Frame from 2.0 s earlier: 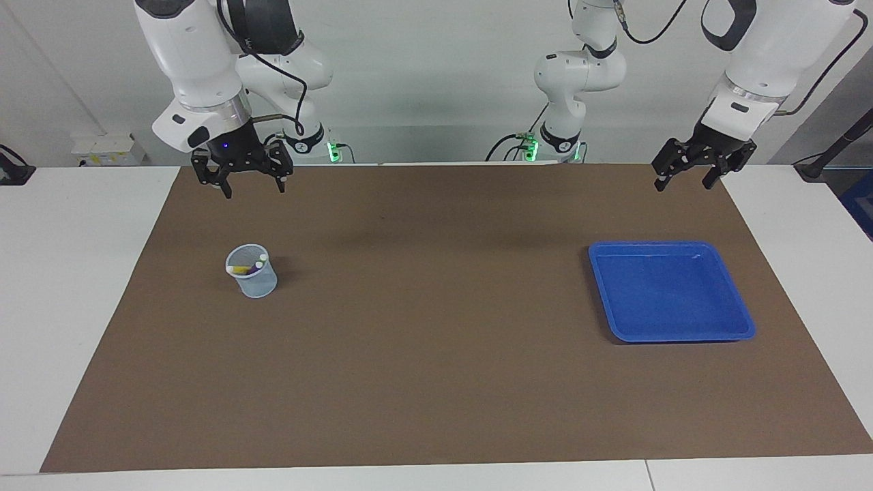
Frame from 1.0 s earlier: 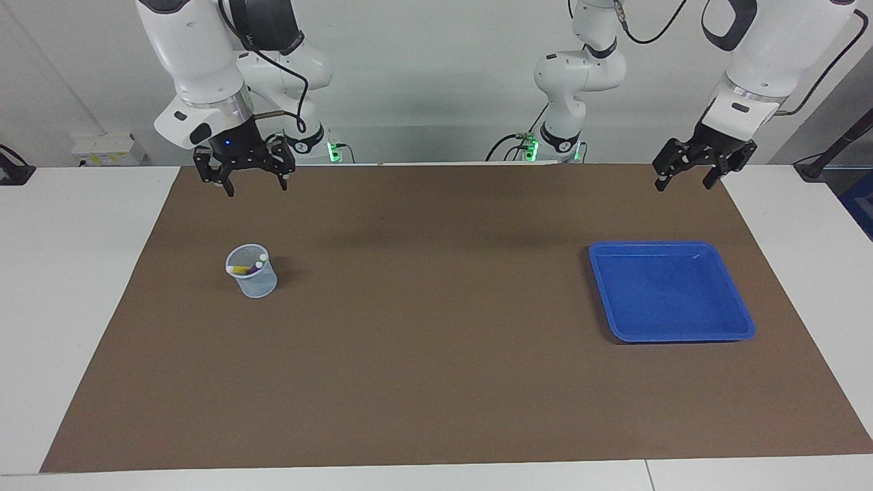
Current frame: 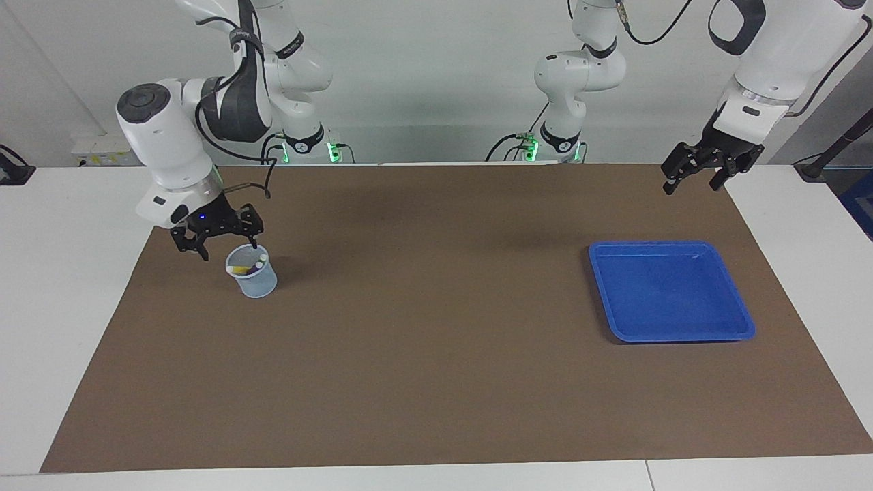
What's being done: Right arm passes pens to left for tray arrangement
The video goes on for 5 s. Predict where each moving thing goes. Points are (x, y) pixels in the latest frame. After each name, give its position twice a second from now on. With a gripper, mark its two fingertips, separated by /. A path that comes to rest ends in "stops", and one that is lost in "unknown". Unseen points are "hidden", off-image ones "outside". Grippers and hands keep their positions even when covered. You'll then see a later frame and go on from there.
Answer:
yellow pen: (247, 273) (247, 273) (247, 273) (247, 273) (246, 273) (246, 273) (244, 270) (242, 257) (261, 223) (330, 218) (418, 213)
robot's left gripper: (671, 191)/(714, 187) (671, 192)/(714, 187) (675, 193)/(717, 187) (664, 194)/(706, 189) (658, 195)/(700, 190) (660, 195)/(702, 190) (661, 196)/(702, 190) (656, 196)/(696, 190) (634, 205)/(666, 197) (623, 213)/(637, 201) (605, 226)/(595, 208)
robot's right gripper: (208, 257)/(253, 246) (198, 280)/(242, 266) (207, 277)/(245, 265) (214, 276)/(246, 266) (221, 275)/(246, 267) (229, 274)/(242, 270) (233, 270)/(241, 267) (227, 242)/(236, 239) (264, 223)/(274, 220) (357, 218)/(365, 216) (427, 209)/(435, 208)

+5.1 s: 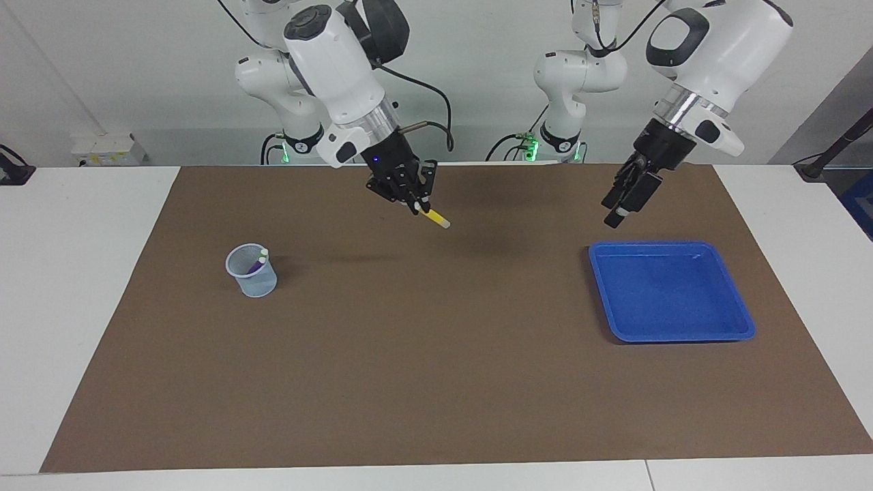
yellow pen: (430, 213) (455, 207) (479, 214) stops
robot's left gripper: (602, 227)/(589, 209) (594, 234)/(563, 211) (537, 229)/(512, 204) (530, 216)/(509, 186) (531, 216)/(508, 188) (501, 211)/(479, 181) (483, 203)/(460, 173) (486, 214)/(463, 188) (481, 218)/(465, 198) (480, 218)/(471, 208) (479, 217)/(475, 212)
robot's right gripper: (429, 208)/(437, 207) (444, 205)/(452, 204) (467, 213)/(475, 212) stops

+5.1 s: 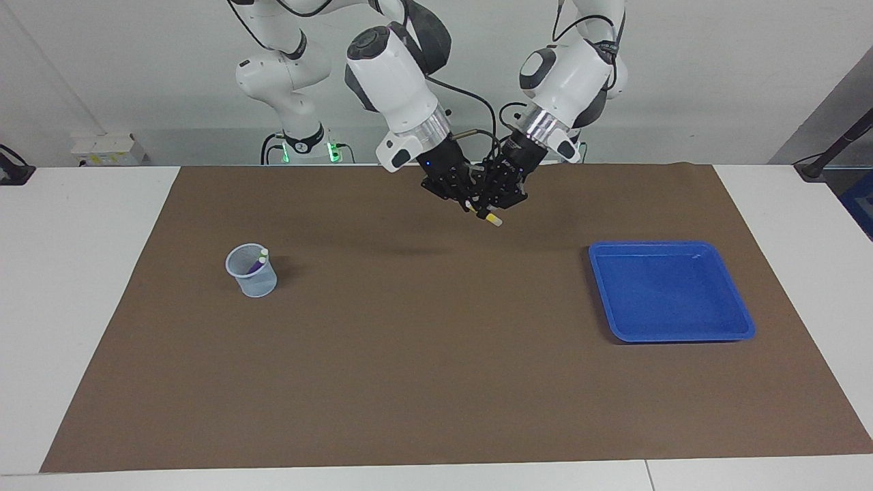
yellow pen: (482, 211) (481, 211) (506, 213) (556, 216) (607, 227) (631, 250) (634, 272) (630, 285) stops
robot's left gripper: (479, 217)/(475, 212) (473, 213)/(470, 208) (492, 214)/(491, 210) (546, 211)/(550, 208) (607, 218)/(613, 217) (623, 242)/(630, 241) (630, 262)/(637, 261) (622, 279)/(629, 278) (615, 281)/(621, 280) (606, 280)/(630, 279) (609, 273)/(645, 272)
robot's right gripper: (470, 209)/(477, 208) (453, 208)/(488, 204) (391, 228)/(432, 221) (307, 250)/(351, 241) (227, 268)/(273, 256) (224, 264)/(263, 256) (225, 263)/(260, 258) (230, 262)/(264, 261) (242, 262)/(271, 262) (253, 262)/(269, 262) (252, 262)/(264, 262)

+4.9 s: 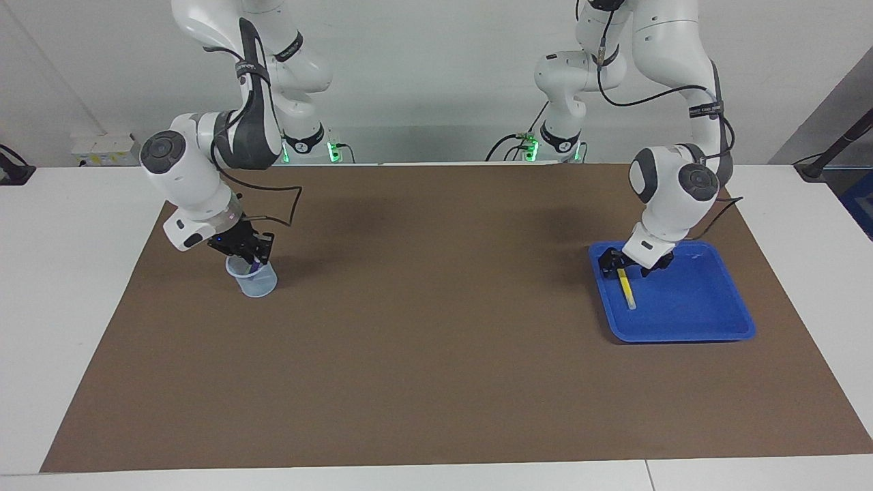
purple pen: (252, 273) (250, 272) (246, 270) (258, 247) (301, 223) (381, 228) (434, 233) (458, 228) stops
robot's left gripper: (606, 276)/(641, 275) (616, 263)/(651, 259) (599, 253)/(623, 244) (588, 250)/(602, 238) (563, 244)/(569, 227) (558, 242)/(552, 217) (518, 233)/(511, 207) (490, 232)/(483, 208) (474, 235)/(465, 213) (465, 234)/(454, 213) (459, 231)/(454, 223)
robot's right gripper: (253, 261)/(265, 262) (247, 261)/(256, 261) (232, 257)/(240, 256) (233, 228)/(242, 227) (292, 207)/(301, 206) (371, 211)/(379, 210) (436, 212)/(444, 212) (448, 208)/(456, 208) stops

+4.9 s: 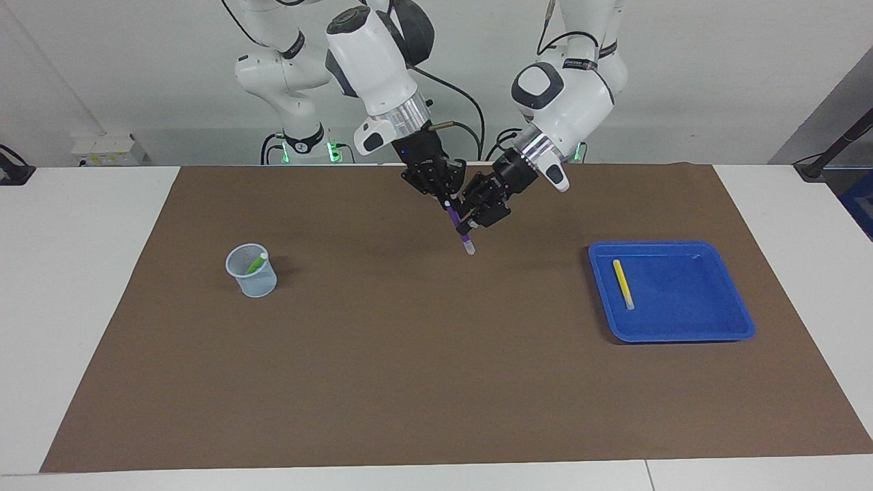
purple pen: (460, 226) (460, 226) (460, 227) (472, 230) (514, 226) (574, 220) (623, 230) (645, 241) (661, 255) (658, 271) (654, 281)
robot's left gripper: (461, 233)/(454, 220) (457, 230)/(455, 225) (457, 230)/(455, 225) (469, 233)/(467, 229) (507, 227)/(509, 224) (568, 219)/(574, 217) (620, 222)/(627, 221) (657, 232)/(664, 232) (657, 250)/(663, 249) (650, 266)/(657, 266) (648, 277)/(654, 277)
robot's right gripper: (449, 208)/(457, 208) (449, 208)/(456, 208) (448, 208)/(455, 208) (428, 209)/(456, 209) (326, 235)/(370, 227) (269, 251)/(315, 239) (249, 258)/(292, 245) (251, 260)/(285, 250) (249, 259)/(278, 251) (254, 260)/(274, 255) (254, 260)/(264, 257)

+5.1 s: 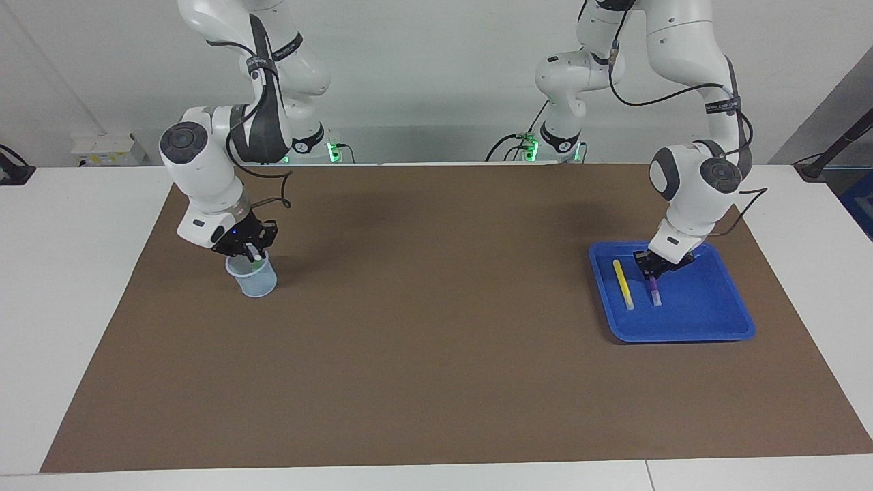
green pen: (255, 267) (247, 253) (281, 230) (328, 238) (378, 245) (406, 247) (422, 246) (476, 243) (490, 237) (480, 228) (479, 226)
robot's left gripper: (647, 278)/(654, 278) (637, 281)/(661, 281) (634, 277)/(670, 277) (632, 273)/(662, 267) (601, 275)/(616, 257) (568, 271)/(563, 244) (538, 266)/(517, 234) (480, 246)/(463, 213) (479, 246)/(464, 214) (513, 257)/(495, 227) (508, 259)/(491, 230)
robot's right gripper: (253, 259)/(262, 257) (237, 244)/(245, 242) (275, 224)/(284, 221) (322, 227)/(331, 225) (373, 232)/(381, 230) (392, 230)/(400, 227) (413, 232)/(421, 229) (483, 230)/(491, 227) (481, 230)/(488, 227) (465, 217)/(472, 215) (464, 217)/(472, 215)

